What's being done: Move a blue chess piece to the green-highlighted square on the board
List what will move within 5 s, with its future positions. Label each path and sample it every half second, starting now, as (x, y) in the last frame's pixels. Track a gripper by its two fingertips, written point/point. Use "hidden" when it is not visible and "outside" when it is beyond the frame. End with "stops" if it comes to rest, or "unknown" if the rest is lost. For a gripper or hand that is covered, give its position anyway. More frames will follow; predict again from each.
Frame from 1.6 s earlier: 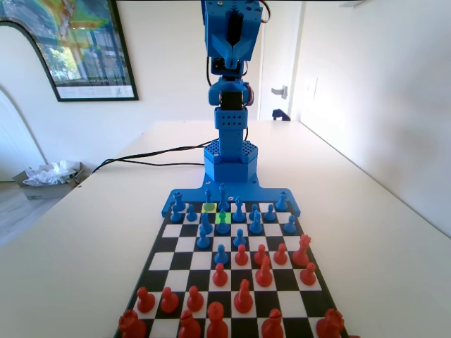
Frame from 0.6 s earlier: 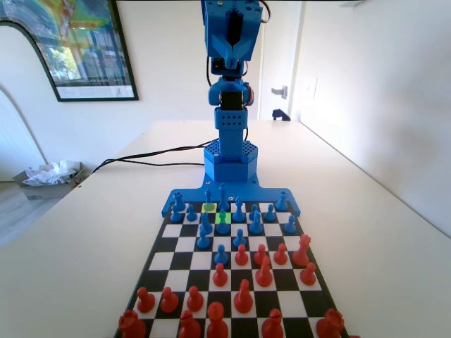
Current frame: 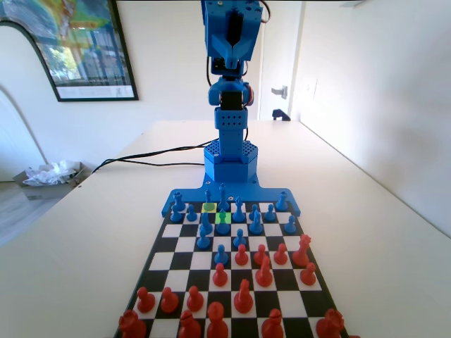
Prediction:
gripper: (231, 94)/(231, 94) (231, 94)/(231, 94) (227, 98)/(227, 98) (204, 122)/(204, 122) (198, 150)/(198, 151) (197, 186)/(195, 188) (201, 197)/(200, 202) (207, 201)/(207, 206) stops

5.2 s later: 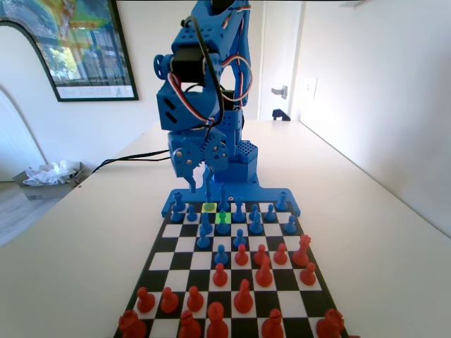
gripper: (202, 203)/(203, 207) (205, 195)/(208, 199) (205, 203)/(208, 206) (202, 209)/(206, 212) (207, 202)/(211, 204) (207, 200)/(211, 203) (208, 205)/(212, 208) (208, 209)/(212, 212) (208, 209)/(210, 210) (210, 199)/(212, 200) (217, 211)/(218, 213)

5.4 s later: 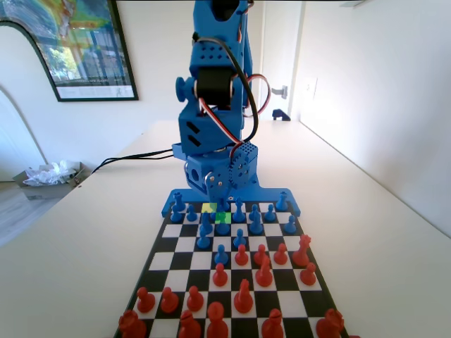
gripper: (217, 219)/(218, 221) (220, 219)/(222, 221) (222, 220)/(223, 221) (221, 221)/(224, 224) (214, 216)/(218, 221) (219, 206)/(224, 212) (212, 178)/(212, 178) (187, 140)/(187, 141) (173, 101)/(173, 101) (196, 81)/(196, 81) (223, 96)/(223, 96)

